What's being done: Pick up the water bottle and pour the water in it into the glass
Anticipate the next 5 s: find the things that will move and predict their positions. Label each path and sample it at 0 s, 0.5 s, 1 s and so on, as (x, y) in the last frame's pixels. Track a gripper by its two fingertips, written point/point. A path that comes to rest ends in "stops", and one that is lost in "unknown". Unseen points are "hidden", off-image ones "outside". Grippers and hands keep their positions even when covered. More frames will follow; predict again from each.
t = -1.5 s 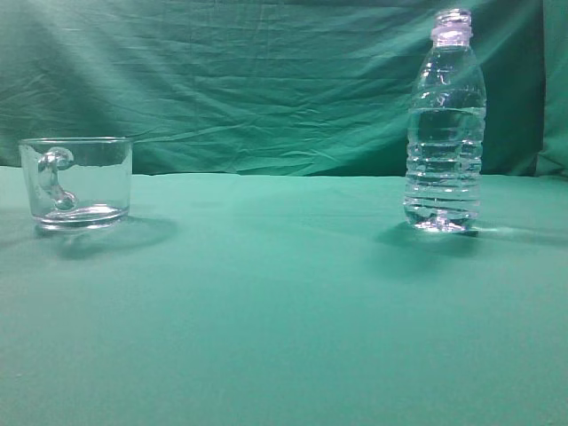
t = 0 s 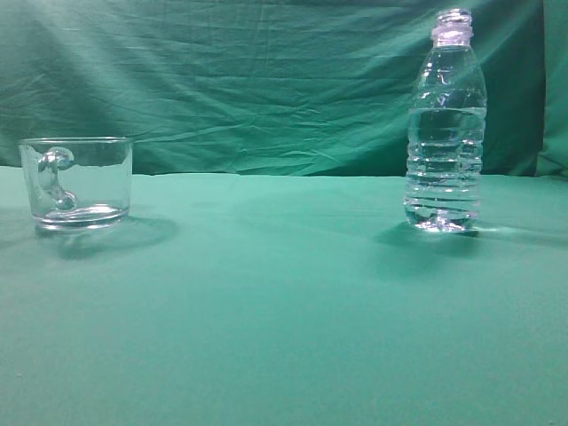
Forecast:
clear plastic water bottle: (446, 129) (446, 129) (446, 129) (446, 129) (446, 129) (446, 129) (446, 129) (448, 128) (450, 118) (451, 95) (343, 52)
robot's right gripper: outside outside outside (501, 19)/outside (445, 105)/(508, 117) (412, 130)/(468, 140) (404, 127)/(452, 136) (409, 132)/(447, 139) (409, 133)/(446, 139) (410, 102)/(446, 104) (291, 36)/(324, 28)

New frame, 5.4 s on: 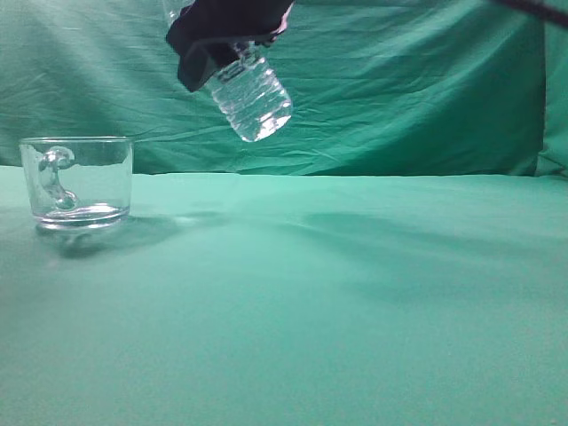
clear plastic water bottle: (225, 65) (183, 106) (169, 114) (166, 113) (170, 112) (172, 107) (173, 102) (176, 99) (176, 98) (182, 98) (214, 28)
robot's right gripper: (192, 81)/(221, 64) (168, 132)/(188, 106) (161, 144)/(165, 110) (165, 147)/(159, 111) (173, 145)/(167, 109) (175, 145)/(169, 109) (174, 133)/(167, 97) (177, 132)/(169, 96) (177, 132)/(170, 96) (172, 137)/(181, 105) (179, 6)/(217, 1)

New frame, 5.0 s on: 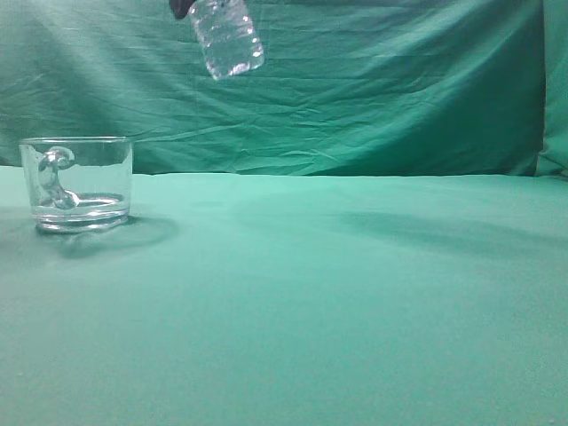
clear plastic water bottle: (218, 18) (345, 8) (497, 18) (516, 60) (467, 97) (462, 112) (455, 124) (452, 129) stops
robot's right gripper: outside outside outside (470, 38)/(501, 49) (423, 97)/(449, 104) (419, 120)/(446, 127) (414, 110)/(450, 119) (421, 24)/(462, 38) outside outside outside

